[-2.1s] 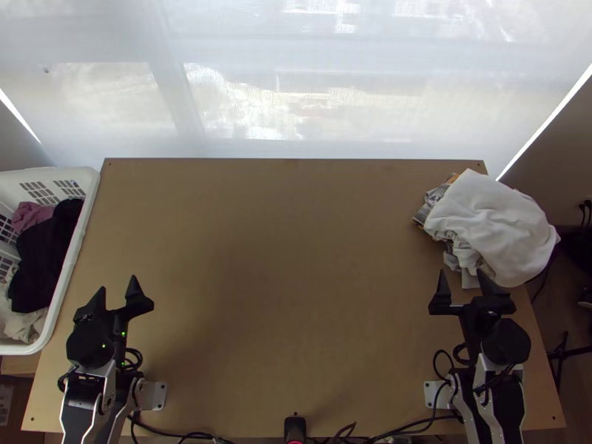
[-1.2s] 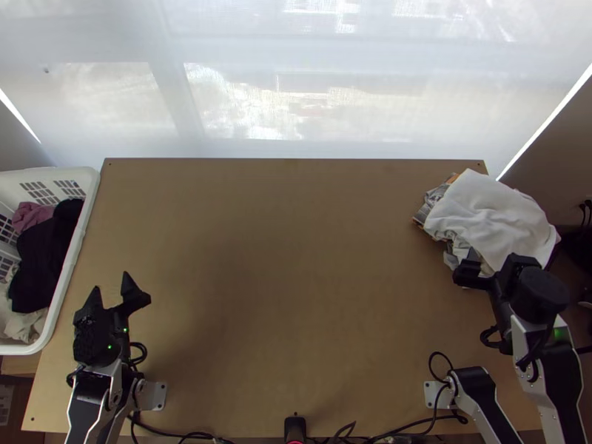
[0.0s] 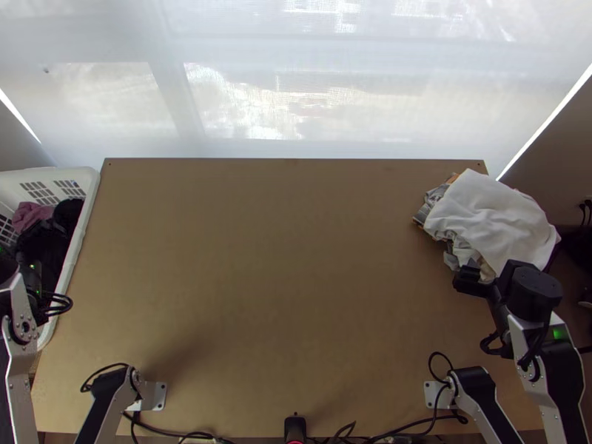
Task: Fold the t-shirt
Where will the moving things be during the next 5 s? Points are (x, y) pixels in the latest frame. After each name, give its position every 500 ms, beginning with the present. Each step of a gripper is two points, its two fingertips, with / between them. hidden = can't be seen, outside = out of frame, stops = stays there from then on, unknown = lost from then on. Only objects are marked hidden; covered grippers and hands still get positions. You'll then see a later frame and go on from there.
black t-shirt: (39, 261) (39, 261) (39, 261) (39, 261) (39, 261) (37, 260) (31, 249) (21, 225) (90, 184) (182, 185) (280, 255)
robot's left gripper: (12, 251)/(45, 222) outside/(25, 249) outside/(24, 258) (27, 281)/(53, 265) (42, 282)/(58, 272) (46, 274)/(46, 274) (3, 232)/(3, 232) outside outside (170, 90)/(170, 90) (297, 201)/(297, 201)
robot's right gripper: (467, 257)/(510, 265) (470, 262)/(514, 271) (475, 265)/(520, 274) (483, 264)/(530, 271) (485, 266)/(533, 273) (485, 268)/(533, 275) (485, 264)/(533, 271) (488, 262)/(536, 270) (492, 267)/(541, 277) (496, 265)/(545, 275) (504, 267)/(553, 279)

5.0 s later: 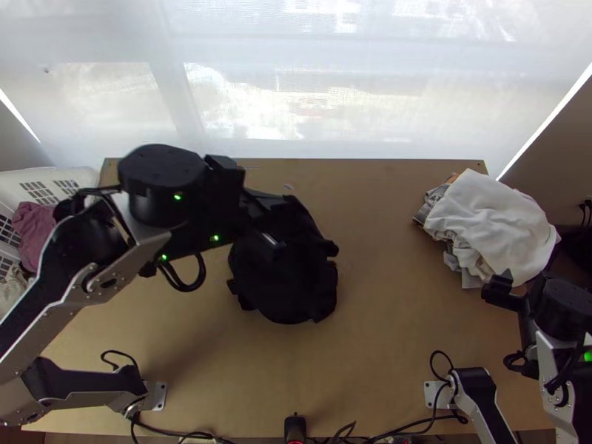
black t-shirt: (280, 255) (292, 287) (292, 296) (292, 296) (292, 296) (292, 296) (292, 294) (284, 285) (267, 268) (255, 252) (255, 252)
robot's left gripper: (297, 201)/(297, 201) (295, 278)/(316, 307) (234, 242)/(263, 264) (219, 269)/(245, 286) (222, 282)/(245, 297) (233, 283)/(246, 292) (243, 268)/(243, 268) (220, 211)/(220, 211) (203, 173)/(203, 173) (198, 157)/(198, 157) (199, 158)/(199, 158)
robot's right gripper: (504, 267)/(553, 279) (512, 271)/(563, 286) (513, 264)/(565, 277) (505, 246)/(556, 256) (496, 243)/(547, 251) (489, 241)/(540, 247) (464, 237)/(513, 235) (412, 216)/(456, 206) (352, 212)/(390, 195) (293, 218)/(326, 196) (270, 266)/(295, 239)

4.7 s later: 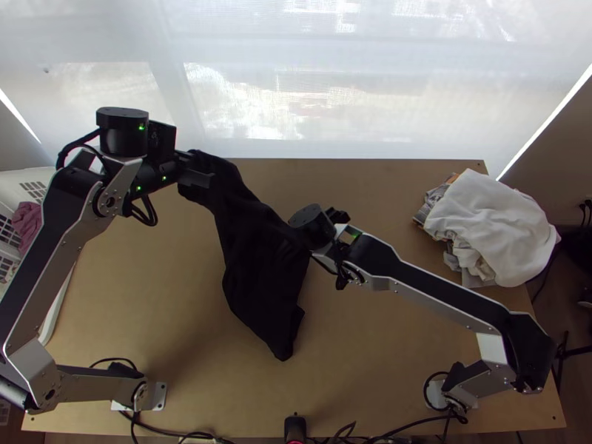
black t-shirt: (255, 252) (255, 252) (257, 241) (258, 231) (270, 205) (289, 169) (259, 180) (219, 201) (211, 216) (246, 232) (274, 254)
robot's left gripper: (198, 158)/(198, 158) (199, 158)/(199, 158) (198, 157)/(198, 157) (200, 162)/(200, 162) (196, 158)/(196, 158) (164, 124)/(164, 124) (132, 105)/(132, 105) (115, 81)/(115, 81) (139, 78)/(139, 78) (263, 152)/(263, 152) (355, 220)/(355, 220)
robot's right gripper: (280, 240)/(309, 215) (261, 270)/(285, 243) (270, 266)/(283, 252) (291, 231)/(292, 231) (337, 180)/(337, 180) (386, 130)/(386, 130) (352, 146)/(353, 146) (282, 254)/(282, 254) (292, 276)/(302, 260) (321, 238)/(352, 213) (417, 180)/(458, 171)

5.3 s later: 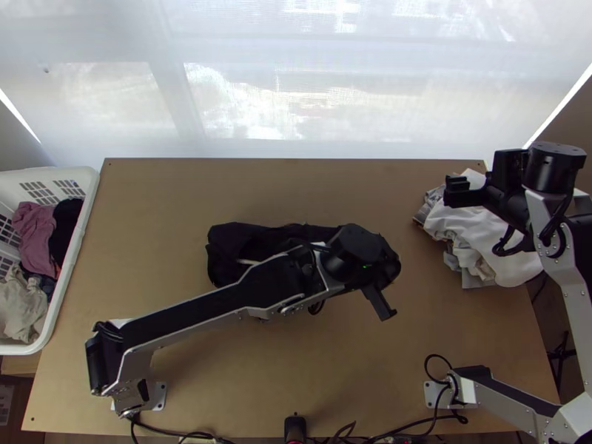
black t-shirt: (291, 264) (290, 273) (290, 273) (290, 273) (290, 273) (290, 273) (291, 273) (295, 265) (300, 253) stops
robot's left gripper: (398, 265)/(402, 272) (361, 246)/(385, 280) (227, 175)/(261, 191) (156, 199)/(193, 207) (150, 212)/(186, 218) (151, 230)/(186, 236) (154, 231)/(188, 237) (170, 248)/(202, 257) (192, 290)/(219, 303) (225, 315)/(249, 330) (246, 308)/(268, 327)
robot's right gripper: (442, 175)/(486, 170) (431, 181)/(472, 176) (347, 241)/(377, 216) (313, 308)/(327, 272) (307, 319)/(317, 284) (291, 310)/(299, 277) (301, 272)/(302, 271) (325, 214)/(325, 214) (342, 187)/(343, 187) (344, 186)/(345, 186) (353, 187)/(353, 187)

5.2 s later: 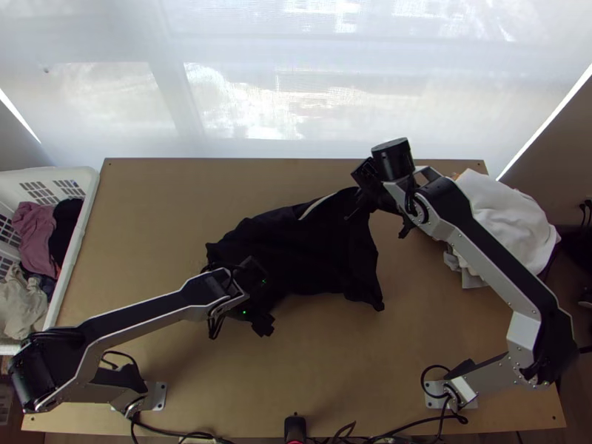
black t-shirt: (303, 253) (315, 238) (322, 220) (314, 201) (311, 233) (310, 265) (308, 273) stops
robot's left gripper: (251, 310)/(269, 327) (256, 300)/(257, 300) (231, 233)/(231, 233) (172, 160)/(172, 160) (146, 174)/(146, 175) (190, 241)/(190, 241) (210, 269)/(211, 269) (213, 272)/(213, 272) (211, 273)/(211, 273) (204, 274)/(205, 274) (204, 272)/(204, 273)
robot's right gripper: (357, 188)/(357, 187) (370, 186)/(370, 186) (398, 163)/(399, 163) (451, 128)/(452, 128) (465, 163)/(465, 163) (427, 225)/(428, 224) (399, 241)/(429, 226) (377, 267)/(405, 242) (356, 322)/(371, 287) (337, 339)/(345, 304) (336, 326)/(347, 295)

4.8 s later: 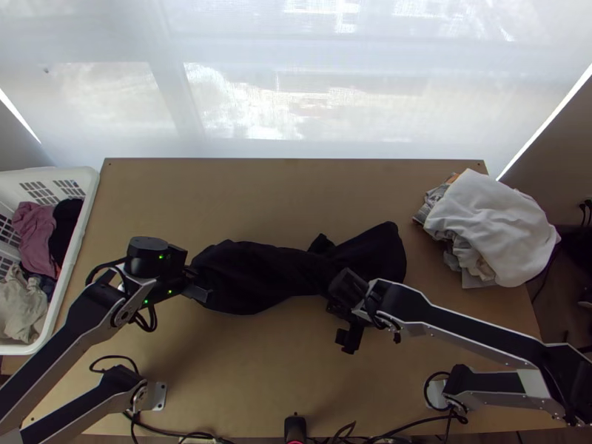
black t-shirt: (304, 275) (302, 274) (299, 271) (303, 257) (329, 261) (330, 282) (333, 285) (333, 285) (332, 282) (332, 279) (331, 277)
robot's left gripper: (203, 273)/(204, 273) (202, 272)/(203, 273) (199, 270)/(200, 270) (189, 266)/(190, 266) (181, 292)/(208, 309) (199, 259)/(228, 273) (257, 230)/(283, 241) (297, 224)/(322, 235) (313, 231)/(317, 233) (313, 233)/(313, 233) (300, 209)/(300, 209)
robot's right gripper: (335, 331)/(345, 299) (341, 305)/(343, 299) (358, 268)/(358, 267) (393, 215)/(393, 215) (433, 199)/(434, 198) (446, 276)/(446, 275) (451, 300)/(452, 300) (454, 299)/(454, 299) (453, 298)/(454, 298) (456, 298)/(456, 297) (459, 291)/(459, 291)

